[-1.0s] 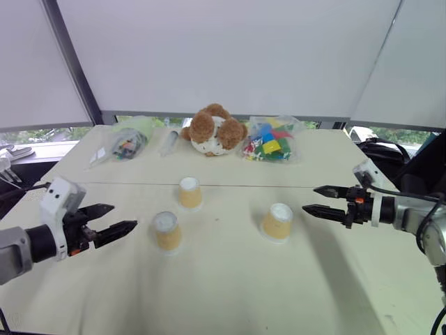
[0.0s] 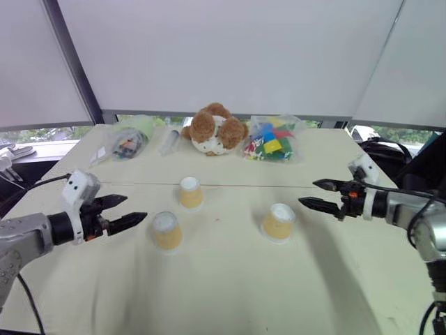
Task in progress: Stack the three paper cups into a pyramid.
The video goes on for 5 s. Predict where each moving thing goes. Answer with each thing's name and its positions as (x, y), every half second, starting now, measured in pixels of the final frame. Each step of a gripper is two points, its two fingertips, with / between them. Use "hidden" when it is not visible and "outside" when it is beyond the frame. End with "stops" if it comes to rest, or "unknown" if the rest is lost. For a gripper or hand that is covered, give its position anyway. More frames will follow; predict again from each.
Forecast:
upside-down tan paper cup: (167, 232) (168, 232) (170, 232) (188, 236) (224, 244) (233, 244) stops
upside-down tan paper cup: (190, 194) (191, 194) (192, 194) (193, 194) (195, 193) (197, 193) (198, 193) (199, 193) (201, 203) (200, 228) (203, 237)
left gripper: (148, 214)/(128, 198) (166, 226)/(150, 206) (181, 233)/(167, 212) (198, 234)/(188, 214) (233, 246)/(228, 217) (192, 229)/(190, 201) (198, 189)/(185, 171) (209, 186)/(195, 172) (208, 200)/(196, 186) (208, 226)/(197, 207) (212, 236)/(202, 216)
right gripper: (298, 200)/(312, 183) (283, 219)/(293, 197) (276, 234)/(283, 208) (280, 240)/(288, 214) (286, 245)/(297, 219) (290, 245)/(302, 220) (287, 230)/(298, 206) (285, 226)/(296, 203) (285, 227)/(298, 204) (288, 229)/(300, 206) (288, 234)/(299, 210)

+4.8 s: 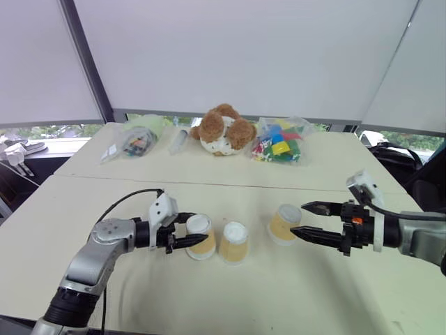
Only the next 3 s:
upside-down tan paper cup: (200, 237) (208, 236) stops
upside-down tan paper cup: (284, 225) (286, 225) (286, 225) (285, 225) (284, 225) (283, 221) (242, 203)
left gripper: (209, 236)/(199, 215) (217, 237)/(208, 216) (223, 245)/(212, 214) (200, 247)/(190, 215) (177, 248)/(168, 216) (177, 248)/(168, 216) (170, 256)/(161, 222)
right gripper: (289, 230)/(300, 207) (287, 240)/(297, 216) (287, 246)/(297, 220) (284, 235)/(297, 214) (281, 224)/(297, 207) (276, 215)/(291, 203) (235, 196)/(245, 179)

